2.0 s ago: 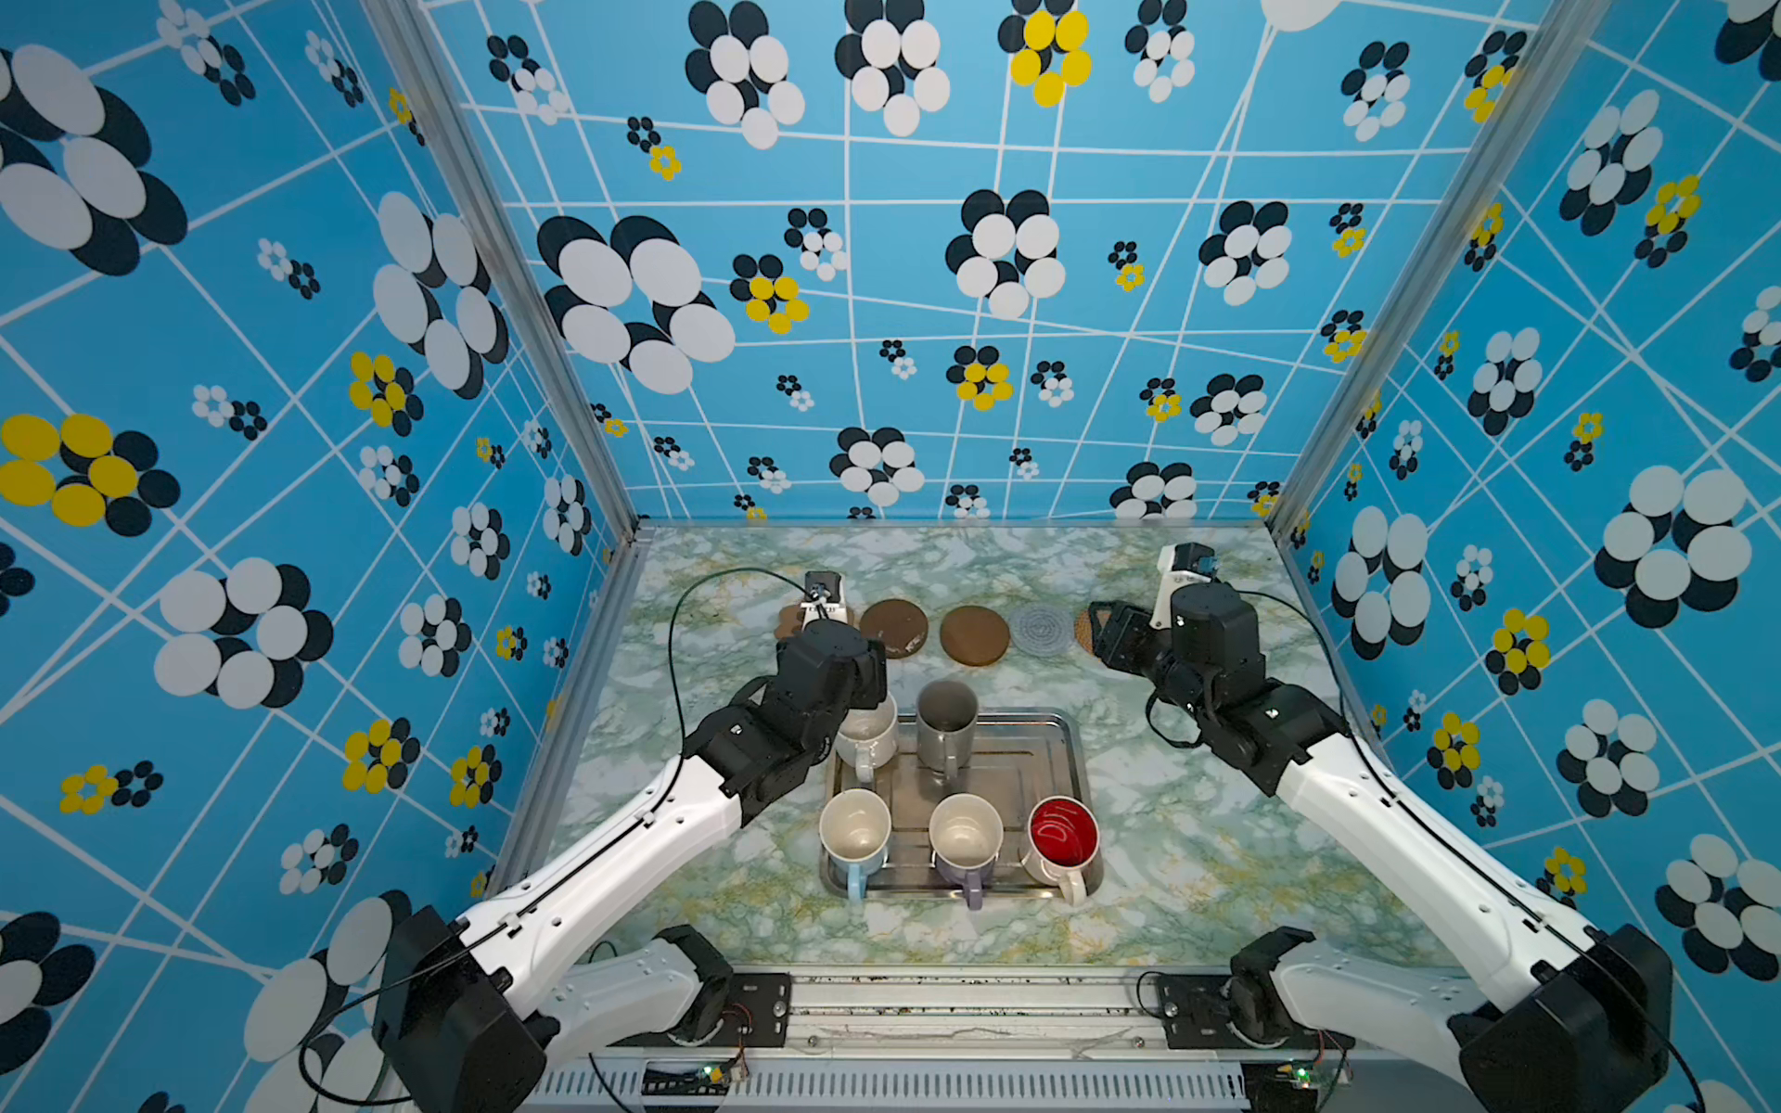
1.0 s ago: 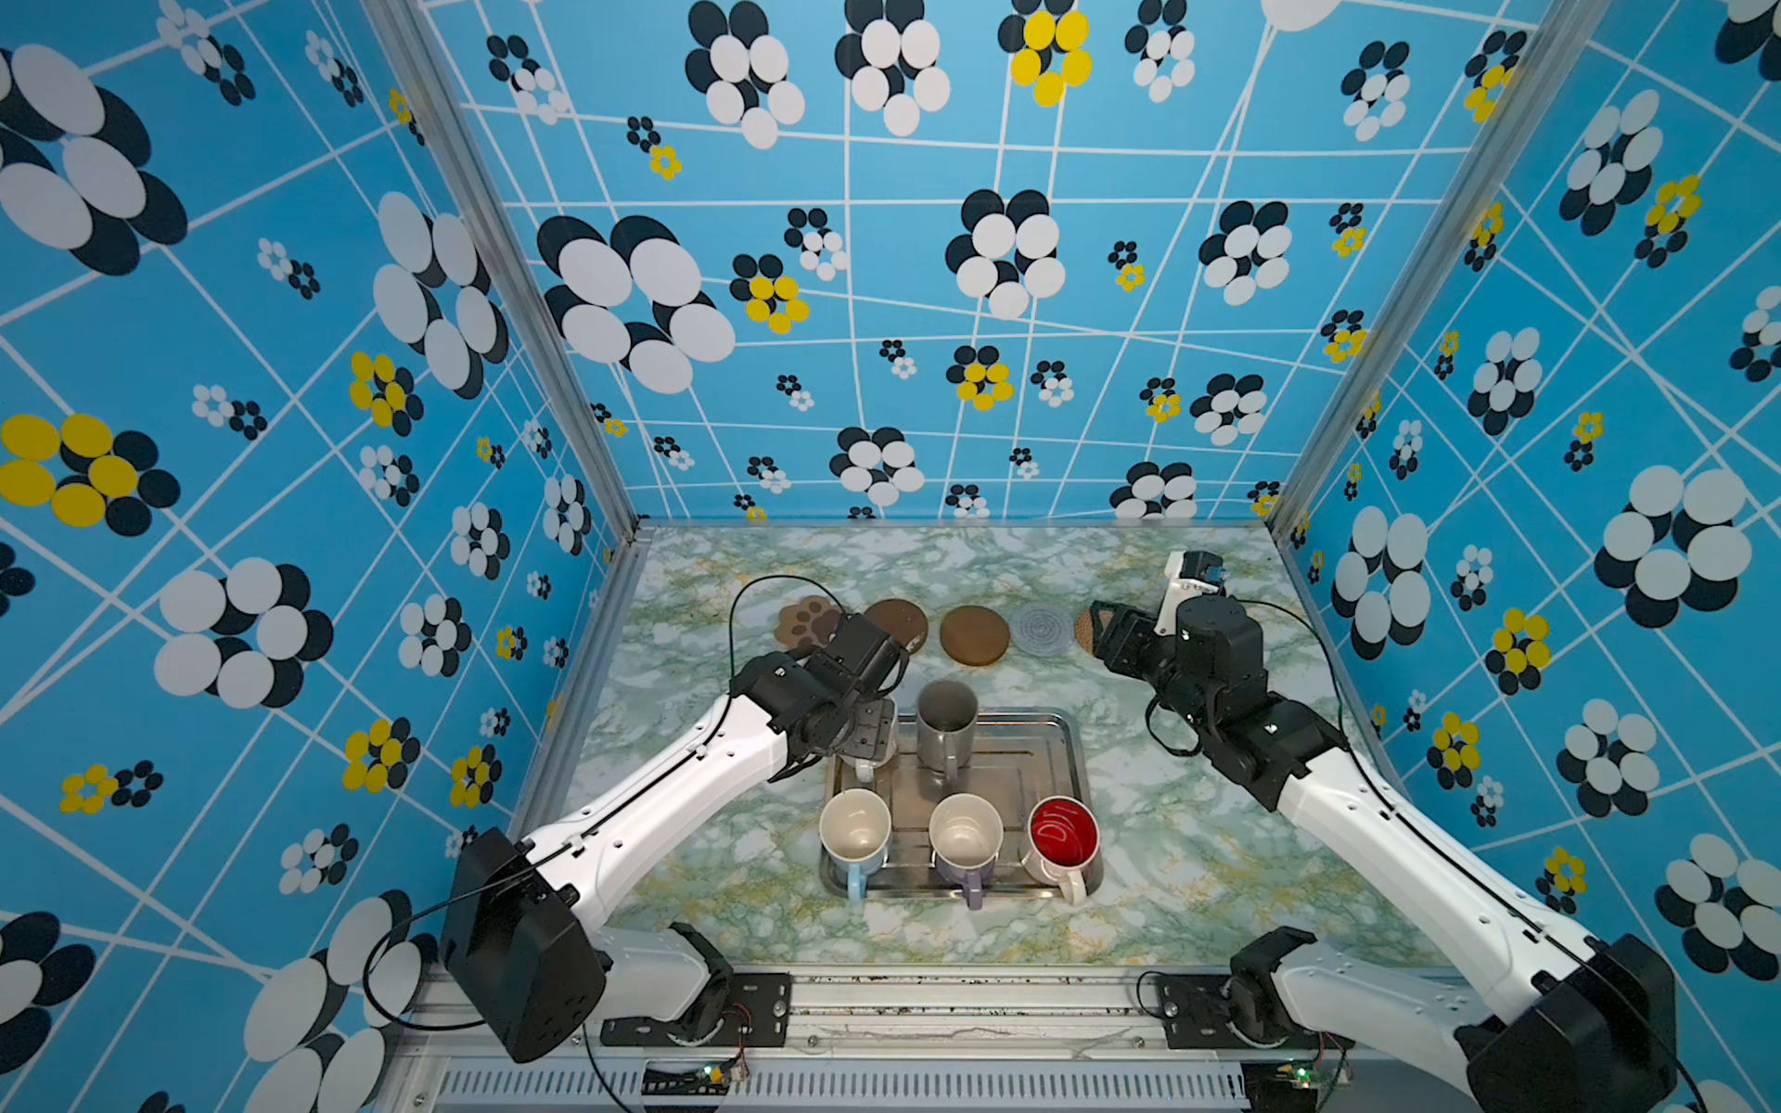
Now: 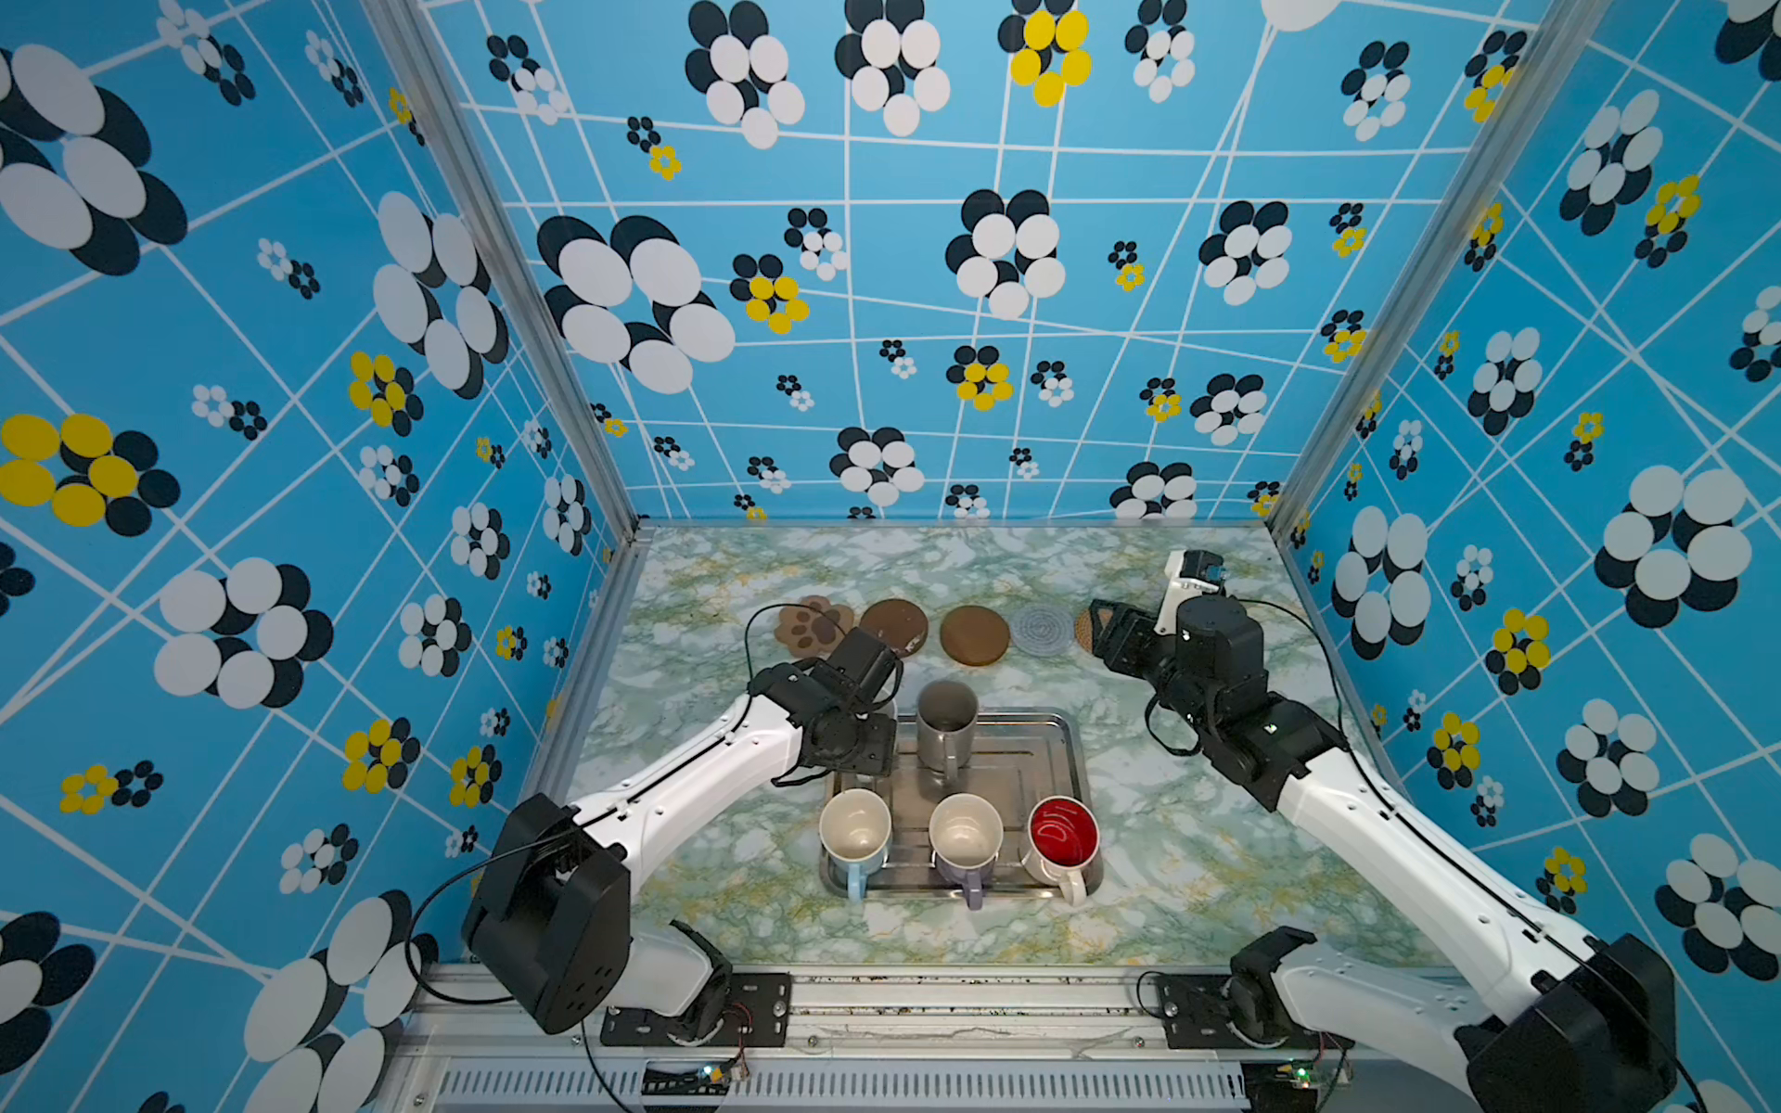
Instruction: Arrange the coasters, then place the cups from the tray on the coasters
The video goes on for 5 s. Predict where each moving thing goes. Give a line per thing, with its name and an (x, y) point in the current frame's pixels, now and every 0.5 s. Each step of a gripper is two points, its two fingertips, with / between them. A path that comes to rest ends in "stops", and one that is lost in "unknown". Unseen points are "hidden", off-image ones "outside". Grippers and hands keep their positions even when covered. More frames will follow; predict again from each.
robot's left gripper: (835, 751)/(884, 756) (842, 759)/(880, 763) (848, 760)/(875, 762) (855, 766)/(868, 767) (854, 766)/(866, 767) (841, 754)/(854, 755) (836, 747)/(848, 747) (835, 702)/(847, 701) (814, 683)/(826, 681) (820, 654)/(832, 652) (816, 646)/(826, 644)

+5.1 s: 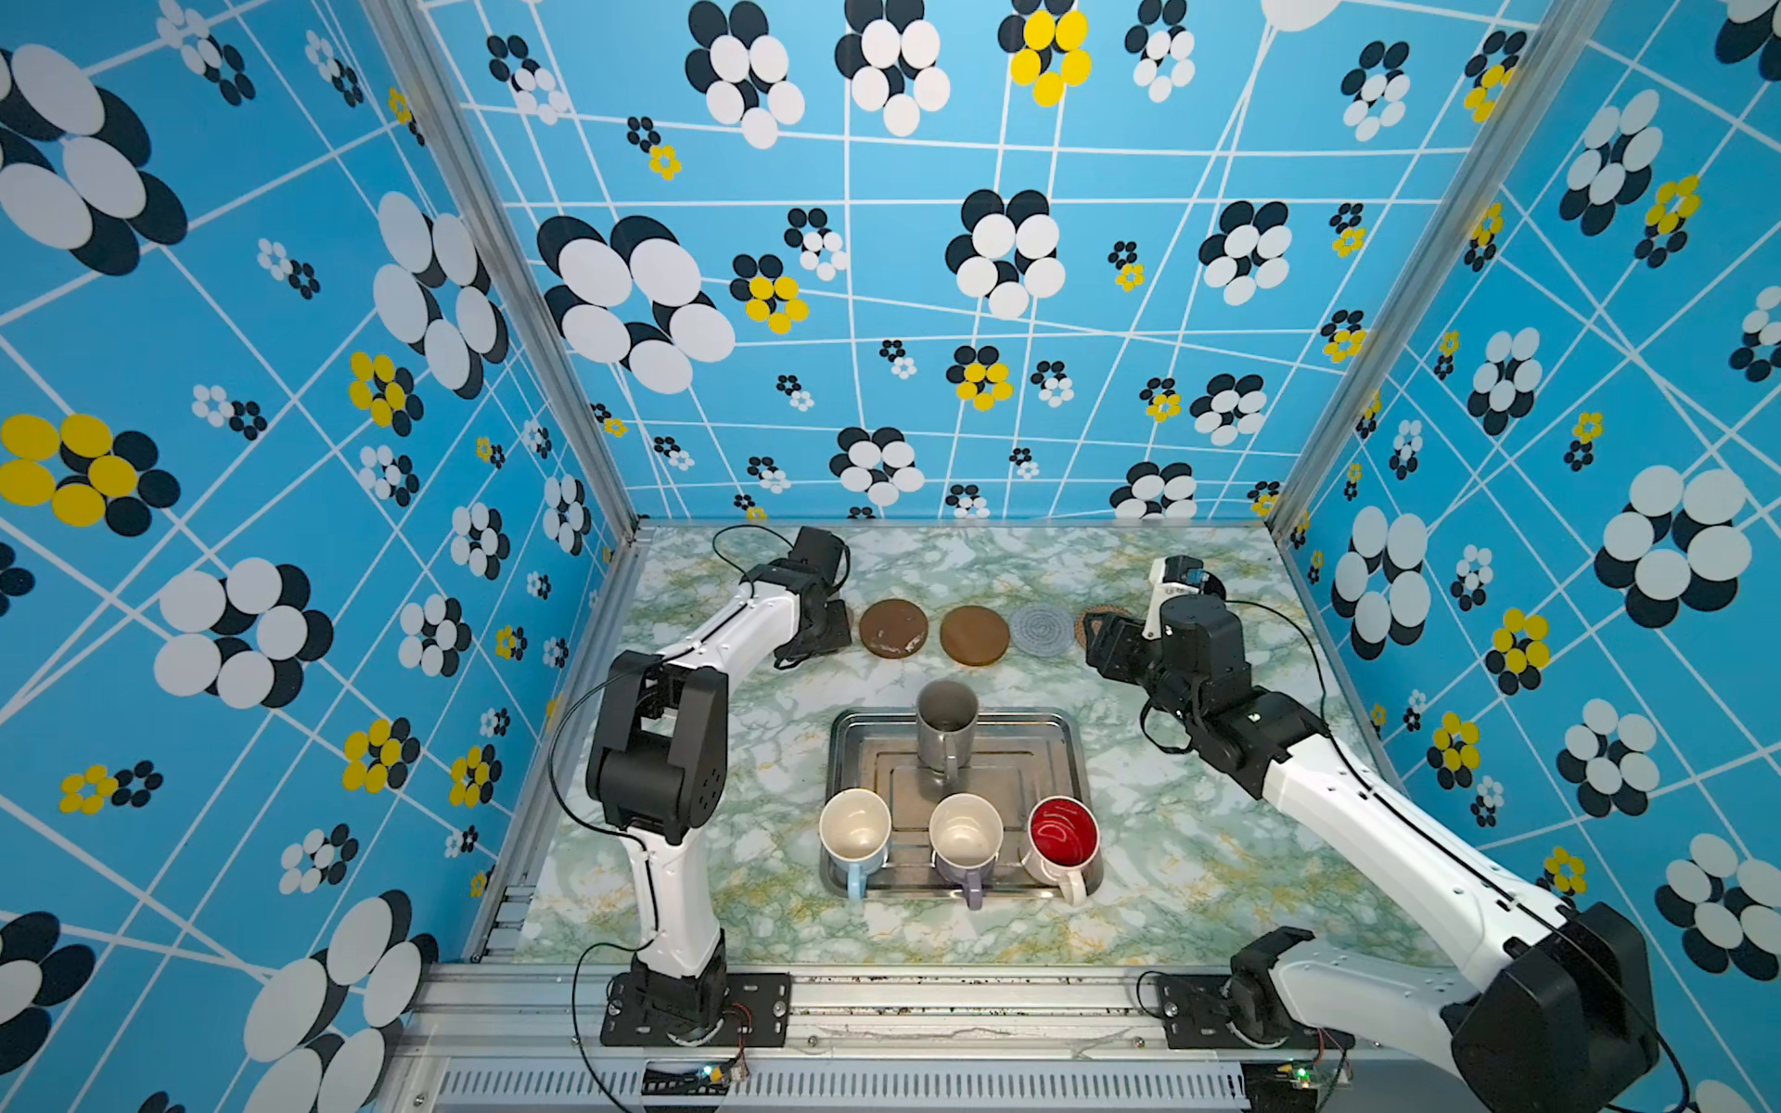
robot's left gripper: (816, 645)/(826, 643) (815, 638)/(826, 636) (815, 637)/(826, 635) (813, 637)/(823, 635) (813, 636)/(823, 634) (812, 636)/(825, 634) (805, 631)/(833, 626) (798, 619)/(831, 613) (814, 611)/(863, 606) (815, 632)/(874, 627) (817, 632)/(877, 627)
robot's right gripper: (1087, 618)/(1129, 628) (1087, 618)/(1129, 628) (1086, 619)/(1128, 629) (1085, 619)/(1127, 629) (1085, 619)/(1127, 629) (1086, 619)/(1128, 629) (1087, 619)/(1129, 629) (1090, 615)/(1132, 626) (1077, 622)/(1118, 631) (1046, 619)/(1087, 626) (1030, 634)/(1078, 640)

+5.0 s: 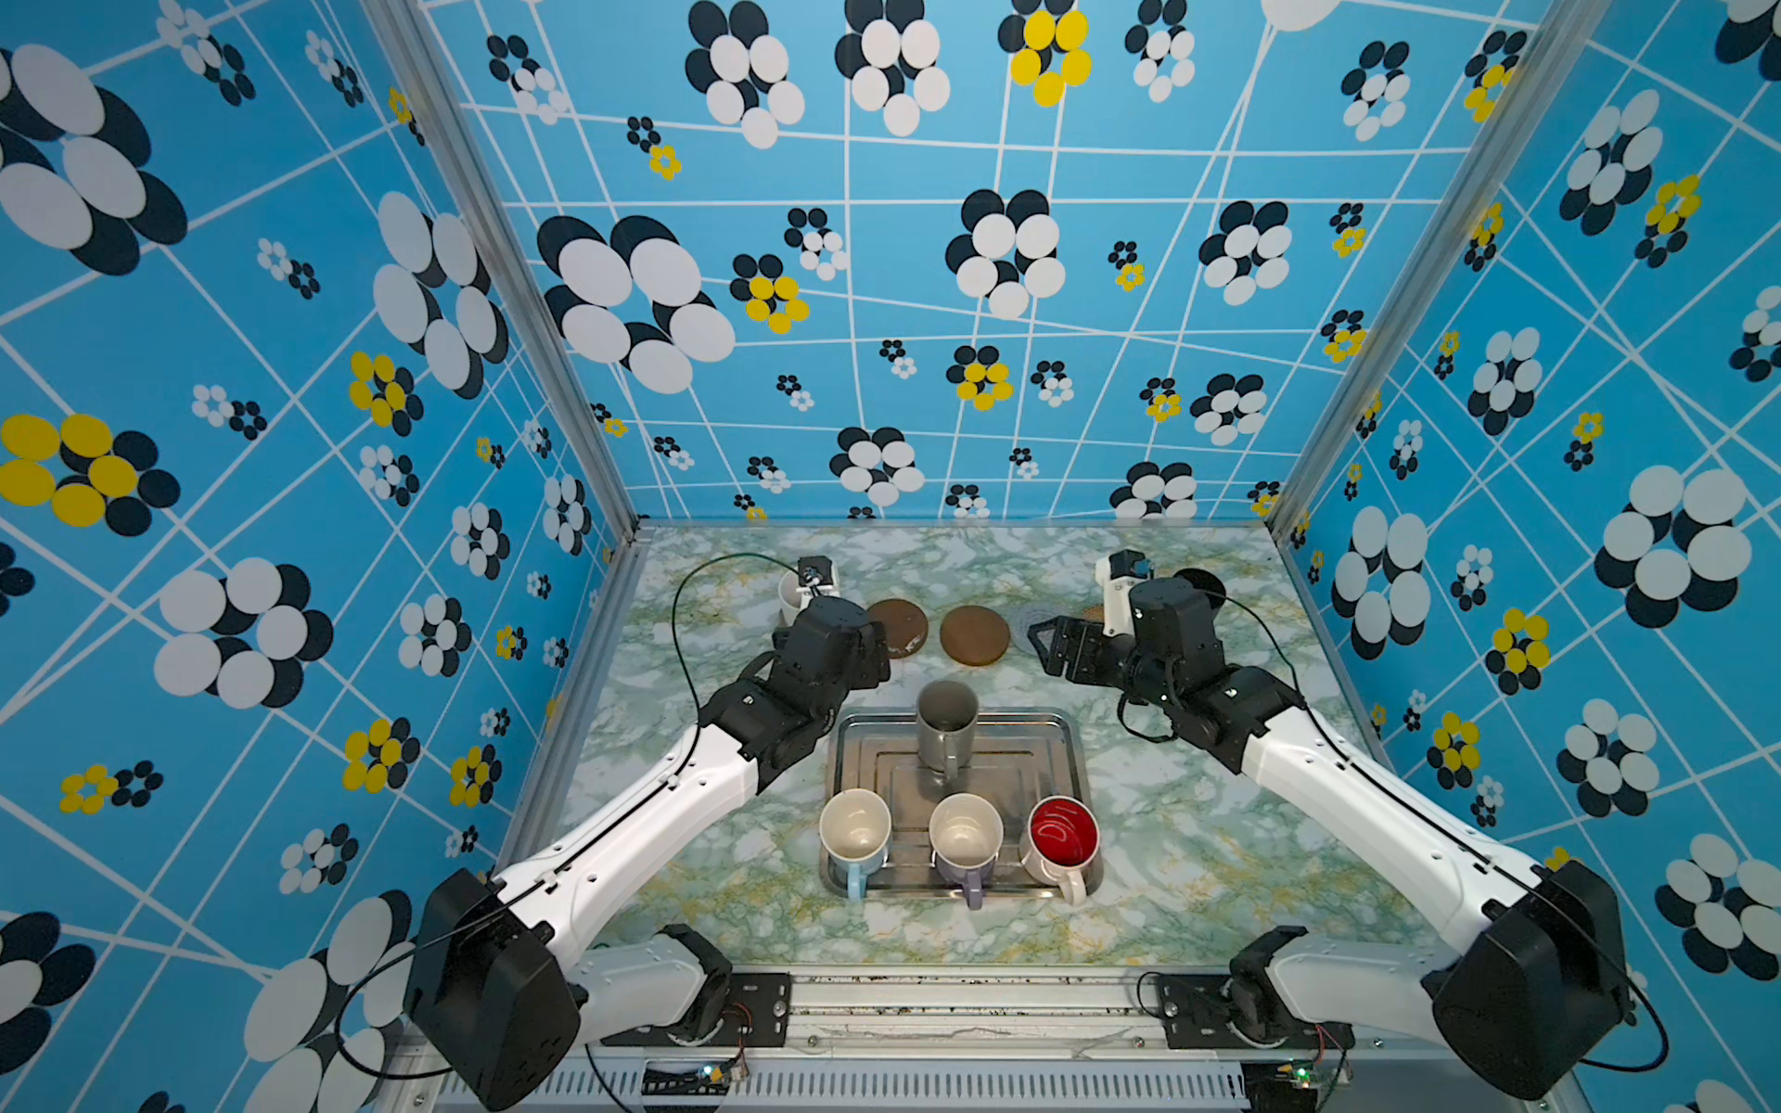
robot's right gripper: (1030, 632)/(1079, 638) (986, 700)/(1033, 695) (960, 753)/(1005, 743) (938, 756)/(981, 745) (932, 757)/(968, 747) (935, 757)/(964, 749) stops

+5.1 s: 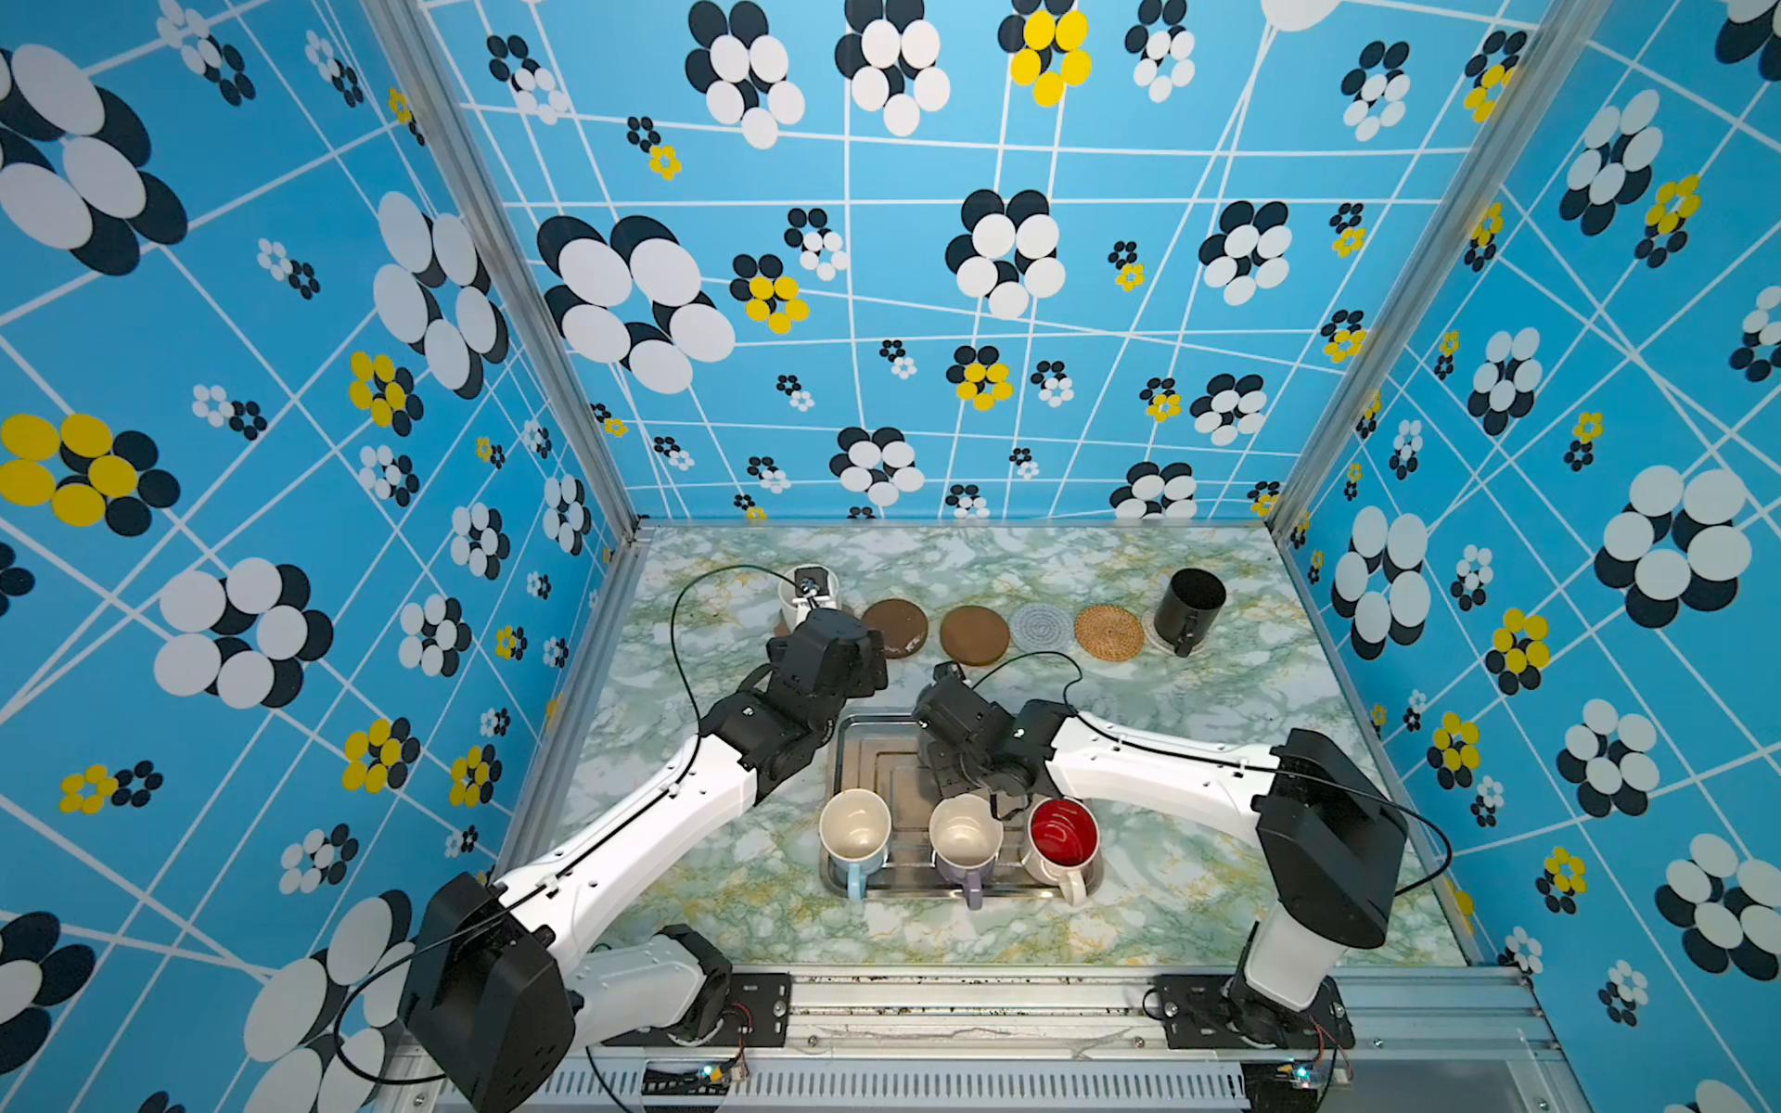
tall grey mug: (946, 732) (948, 728) (967, 712) (991, 693) (1051, 651) (1106, 614) (1118, 604) stops
robot's right gripper: (950, 759)/(958, 756) (952, 753)/(961, 750) (959, 747)/(968, 743) (995, 709)/(1004, 707) (1058, 665)/(1067, 664) (1101, 637)/(1110, 637) (1113, 635)/(1122, 635) stops

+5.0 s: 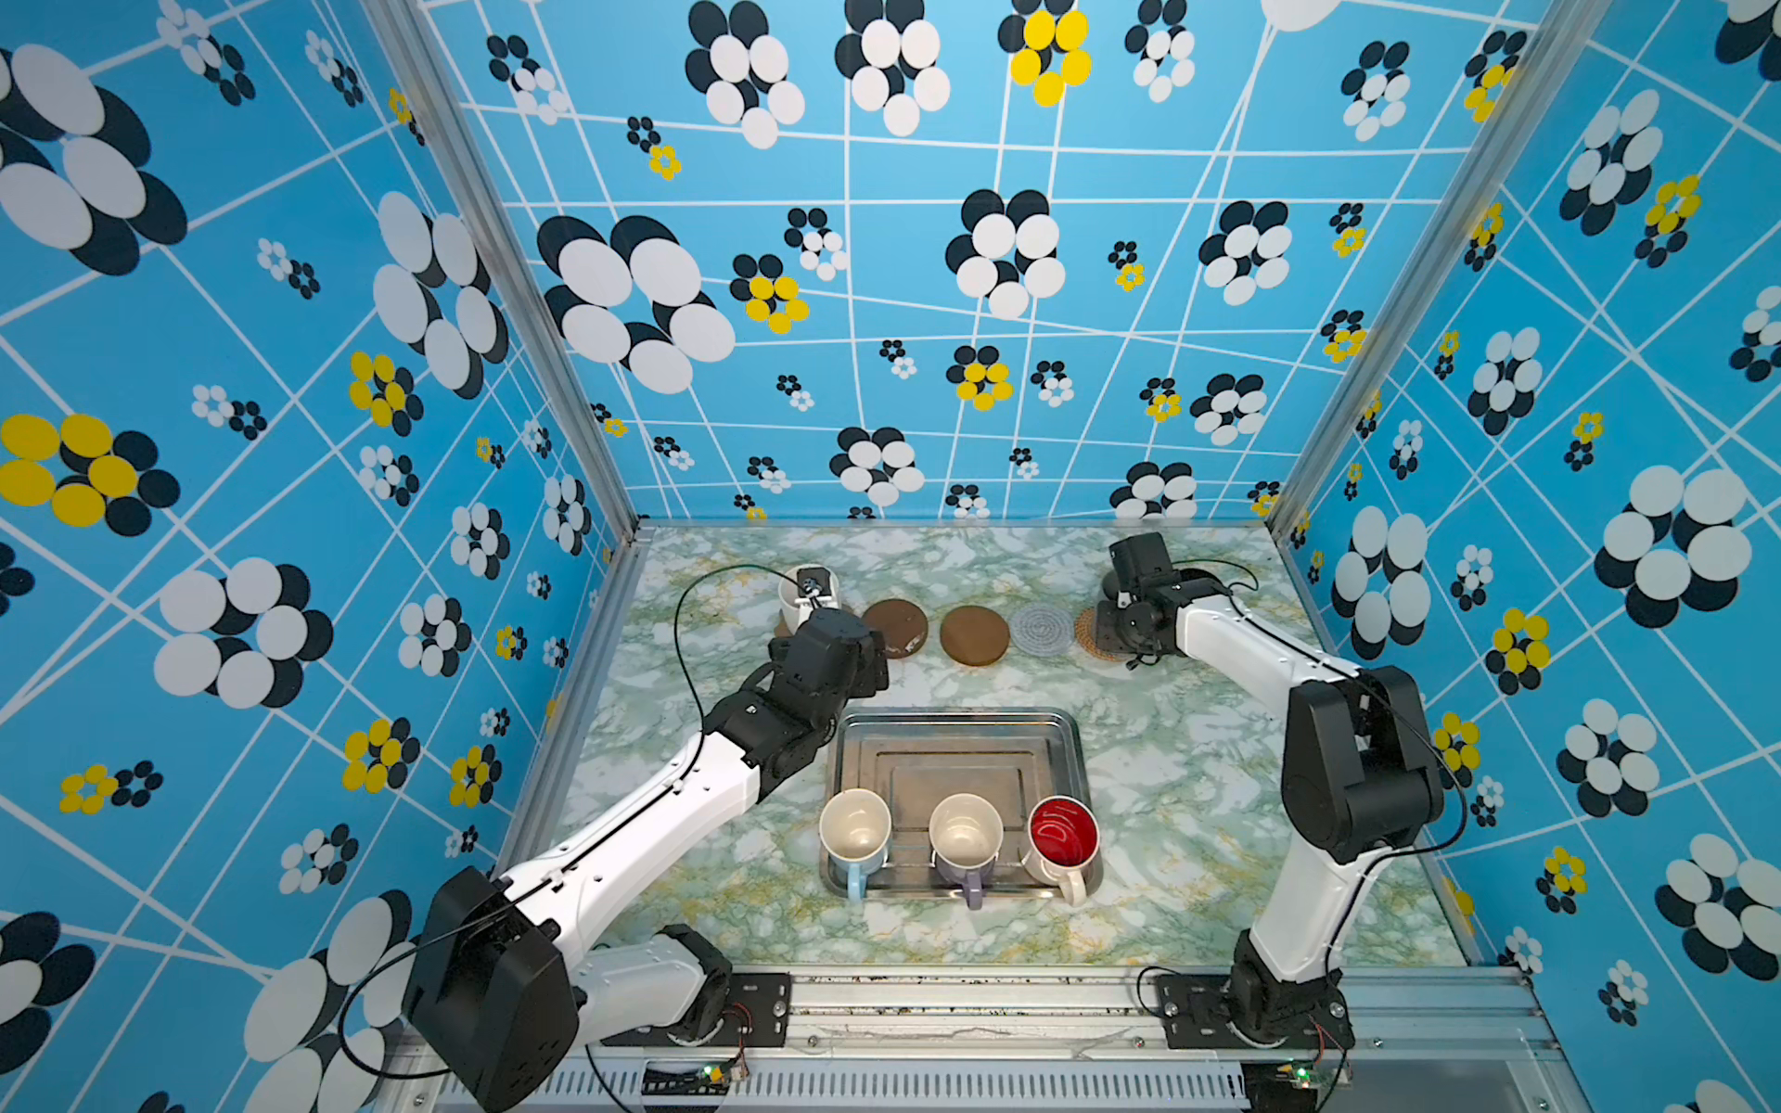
robot's left gripper: (811, 640)/(874, 636) (811, 640)/(874, 636) (811, 640)/(874, 636) (811, 640)/(874, 636) (810, 640)/(873, 636) (810, 640)/(873, 636) (810, 641)/(873, 638) (809, 640)/(872, 636) (816, 639)/(878, 635) (839, 623)/(900, 623) (822, 728)/(881, 740)
robot's right gripper: (1118, 633)/(1126, 634) (1117, 631)/(1125, 631) (1115, 631)/(1123, 632) (1114, 630)/(1123, 631) (1114, 629)/(1122, 630) (1113, 629)/(1124, 630) (1103, 624)/(1134, 628) (1112, 605)/(1153, 612) (1103, 599)/(1140, 611) (1102, 620)/(1137, 634) (1097, 614)/(1132, 628)

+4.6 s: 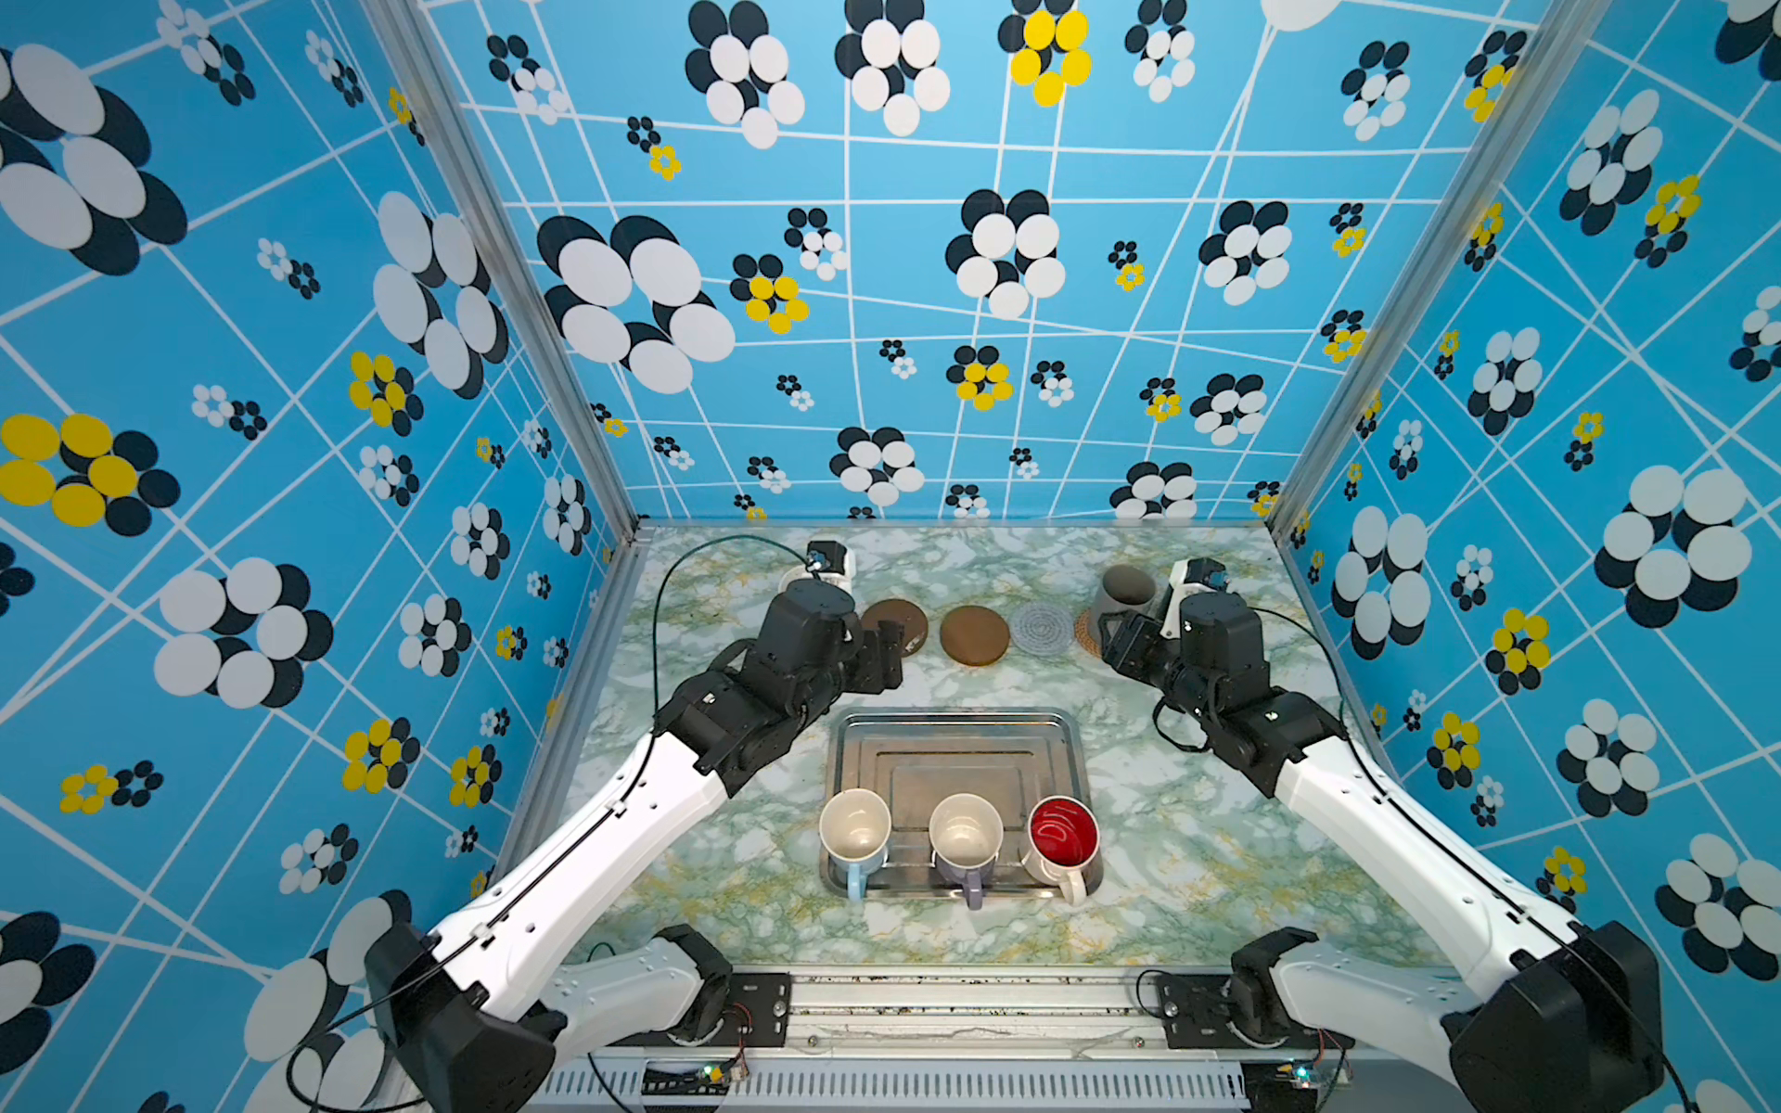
light blue mug: (854, 838) (854, 838) hidden hidden hidden hidden hidden hidden hidden (874, 779) (896, 710)
robot's left gripper: (842, 629)/(903, 632) (816, 756)/(875, 770) (811, 882)/(867, 897) (827, 886)/(877, 892) (834, 886)/(870, 888) (842, 877)/(871, 878) (845, 882)/(866, 882) (850, 880)/(860, 880) (843, 873)/(853, 873) (860, 822)/(871, 823) (874, 746)/(883, 748)

